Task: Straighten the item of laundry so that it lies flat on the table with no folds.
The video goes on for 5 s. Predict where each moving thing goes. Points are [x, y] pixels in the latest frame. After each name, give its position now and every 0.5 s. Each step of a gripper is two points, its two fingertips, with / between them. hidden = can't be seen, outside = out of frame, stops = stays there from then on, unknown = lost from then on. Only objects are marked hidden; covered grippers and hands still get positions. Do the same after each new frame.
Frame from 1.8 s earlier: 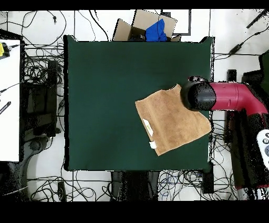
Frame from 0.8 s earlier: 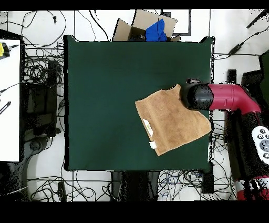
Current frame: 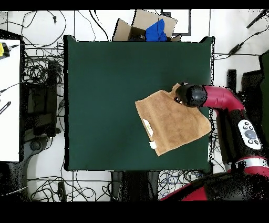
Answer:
gripper: [176, 96]/[179, 89] [176, 94]/[180, 88] [176, 94]/[180, 88] [178, 91]/[180, 88] [179, 89]/[179, 89] [179, 89]/[179, 89] [179, 89]/[179, 89] [179, 89]/[179, 89] [179, 89]/[179, 88] [179, 88]/[180, 87] [180, 87]/[181, 86]

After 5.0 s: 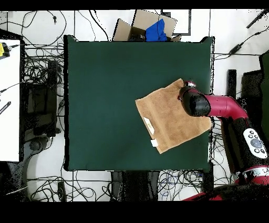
gripper: [181, 87]/[181, 86] [186, 88]/[186, 87] [187, 88]/[188, 88] [185, 89]/[185, 89] [183, 92]/[184, 88] [183, 93]/[186, 86] [183, 92]/[186, 85] [184, 87]/[187, 80] [184, 106]/[187, 98] [197, 134]/[204, 128] [214, 122]/[222, 117]

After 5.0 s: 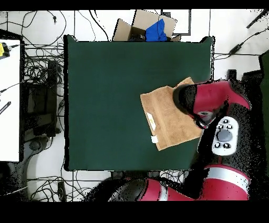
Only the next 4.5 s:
gripper: [211, 129]/[219, 124] [219, 110]/[227, 105] [210, 114]/[217, 110] [203, 109]/[210, 105] [200, 101]/[207, 96] [201, 95]/[208, 91] [202, 93]/[210, 89] [196, 96]/[203, 91] [196, 104]/[202, 98] [195, 109]/[202, 105]

